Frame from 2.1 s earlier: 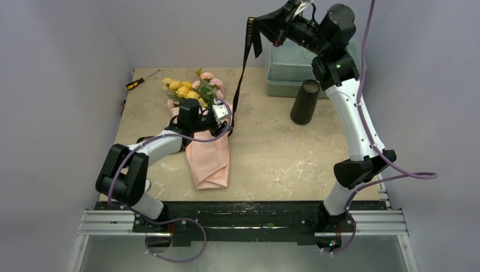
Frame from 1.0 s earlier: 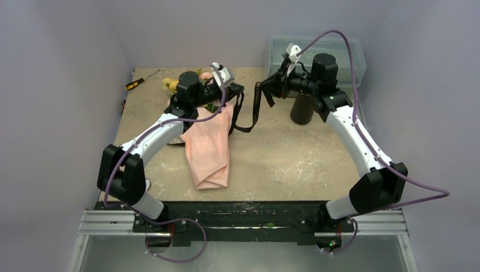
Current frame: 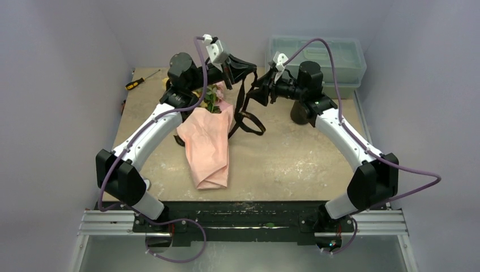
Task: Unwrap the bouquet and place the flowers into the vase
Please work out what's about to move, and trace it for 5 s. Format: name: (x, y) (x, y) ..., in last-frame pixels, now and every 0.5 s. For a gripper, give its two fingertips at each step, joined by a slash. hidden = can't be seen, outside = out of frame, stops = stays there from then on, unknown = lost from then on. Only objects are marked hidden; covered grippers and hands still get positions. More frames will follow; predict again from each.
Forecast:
black ribbon: (243, 118) (245, 121) (258, 108) (291, 98) (332, 98) (349, 81) (339, 97) (332, 114) (332, 122) stops
robot's left gripper: (257, 67)/(257, 67) (253, 62)/(257, 70) (225, 51)/(240, 67) (224, 58)/(239, 71) (228, 61)/(242, 73) (228, 59)/(242, 72) (223, 60)/(238, 72) (218, 64)/(233, 74) (186, 76)/(203, 77) (202, 98)/(218, 108) (226, 117)/(236, 125)
robot's right gripper: (246, 94)/(251, 85) (247, 83)/(247, 83) (264, 41)/(264, 41) (305, 21)/(305, 21) (373, 13)/(373, 13) outside (361, 49)/(361, 49) (355, 78)/(355, 78) (341, 101)/(354, 101) (331, 103)/(351, 101) (307, 103)/(326, 95)

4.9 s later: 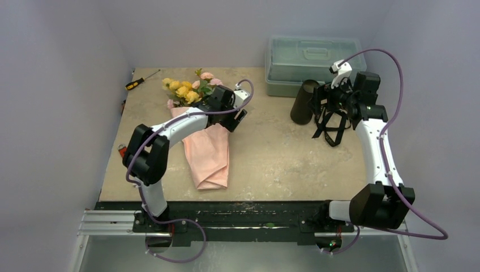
pink wrapping paper: (205, 144) (205, 144) (205, 144) (205, 144) (205, 144) (204, 145) (195, 148) (188, 150) (189, 147) (187, 142) (184, 137)
robot's left gripper: (225, 116)/(236, 125) (223, 117)/(229, 121) (222, 118)/(231, 123) (223, 114)/(231, 119) (222, 114)/(222, 114) (189, 102)/(189, 102) (141, 129)/(141, 129) (146, 144)/(146, 144) (148, 143)/(148, 143) (144, 135)/(144, 135) (126, 137)/(139, 135)
robot's right gripper: (307, 103)/(326, 95) (308, 99)/(327, 91) (308, 97)/(327, 88) (308, 98)/(326, 89) (304, 98)/(321, 88) (278, 106)/(291, 94) (243, 117)/(252, 105) (227, 124)/(237, 119) (224, 125)/(228, 124) (223, 119)/(223, 119) (218, 113)/(222, 112)

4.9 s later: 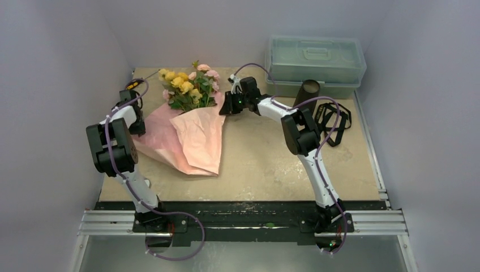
pink wrapping paper: (185, 137) (179, 140) (179, 141) (179, 141) (179, 141) (183, 141) (190, 141) (196, 141) stops
robot's left gripper: (129, 137)/(137, 136) (113, 110)/(134, 106) (160, 123)/(173, 116) (177, 125)/(179, 124) (196, 108)/(196, 108) (242, 112)/(242, 112) (259, 126)/(262, 126) (225, 96)/(230, 97) (195, 114)/(200, 114) (192, 122)/(198, 122) (194, 135)/(199, 135)
robot's right gripper: (220, 113)/(221, 113) (215, 107)/(226, 103) (221, 107)/(232, 98) (229, 112)/(240, 102) (240, 105)/(252, 95) (252, 100)/(265, 88) (258, 108)/(272, 95) (252, 101)/(263, 92) (226, 118)/(229, 116) (233, 130)/(234, 129) (234, 130)/(235, 129)

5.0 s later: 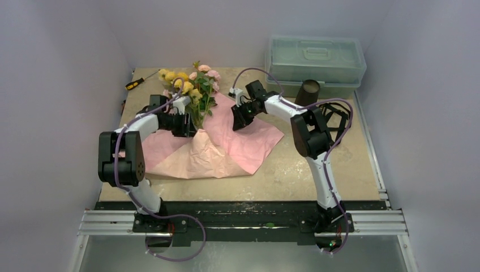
pink wrapping paper: (198, 140) (198, 138) (198, 146) (198, 150) (198, 153) (198, 153) (201, 148) (205, 141) stops
pink flower stem: (204, 105) (204, 105) (204, 105) (204, 105) (204, 105) (204, 105) (205, 104) (205, 99) (205, 98) stops
robot's left gripper: (195, 136)/(200, 136) (197, 154)/(201, 159) (197, 169)/(199, 183) (198, 160)/(200, 175) (184, 139)/(196, 151) (143, 106)/(159, 110) (157, 114)/(158, 114) (157, 110)/(157, 110) (146, 99)/(157, 99) (202, 82)/(212, 85) (207, 92)/(214, 92)
robot's right gripper: (234, 130)/(235, 129) (234, 129)/(236, 127) (237, 128)/(241, 124) (261, 122)/(271, 116) (268, 132)/(270, 130) (270, 129)/(270, 129) (269, 121)/(269, 121) (271, 108)/(271, 108) (261, 111)/(273, 102) (255, 94)/(269, 83) (258, 98)/(271, 87)

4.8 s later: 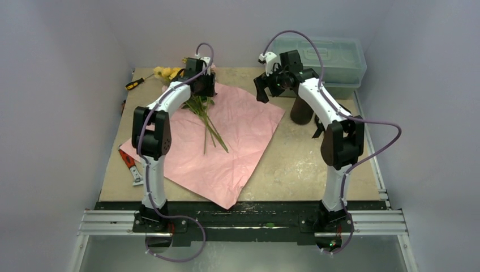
pink flower stem: (205, 98) (206, 88) (207, 77) (209, 66) (222, 51) (231, 54) (240, 57) (272, 51) (338, 27) (355, 27) (333, 46)
robot's left gripper: (207, 92)/(215, 93) (207, 97)/(212, 97) (209, 97)/(210, 97) (210, 66)/(210, 66) (227, 57)/(228, 58) (238, 65)/(238, 65) (242, 70)/(242, 72) (205, 54)/(216, 58) (194, 52)/(209, 53) (192, 51)/(208, 51) (186, 59)/(204, 59)
robot's right gripper: (257, 98)/(271, 88) (257, 98)/(271, 87) (257, 99)/(271, 88) (250, 89)/(263, 80) (241, 58)/(250, 51) (239, 45)/(244, 41) (239, 44)/(239, 44) (279, 29)/(279, 29) outside outside (342, 33)/(342, 33)

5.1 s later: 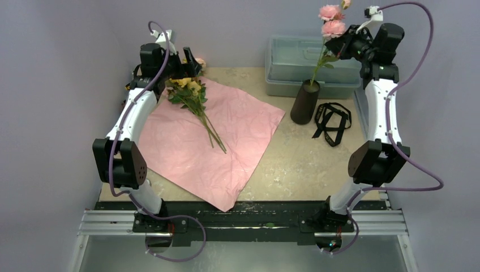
pink flower stem: (191, 110) (191, 110) (191, 110) (191, 110) (191, 110) (191, 110) (191, 106) (190, 97) (189, 88) (195, 80) (217, 77)
robot's left gripper: (182, 67)/(201, 66) (179, 78)/(198, 76) (182, 96)/(194, 91) (186, 98)/(191, 95) (176, 105)/(179, 102) (180, 100)/(182, 98) (182, 101)/(183, 100) (174, 89)/(174, 89) (170, 80)/(170, 80) (200, 61)/(200, 61) (229, 52)/(229, 52)
robot's right gripper: (328, 42)/(328, 42) (321, 52)/(329, 52) (324, 42)/(345, 40) (320, 43)/(341, 36) (312, 53)/(332, 45) (311, 55)/(331, 47) (309, 55)/(328, 48) (307, 55)/(325, 48) (300, 56)/(318, 49) (272, 76)/(286, 66) (255, 80)/(260, 73)

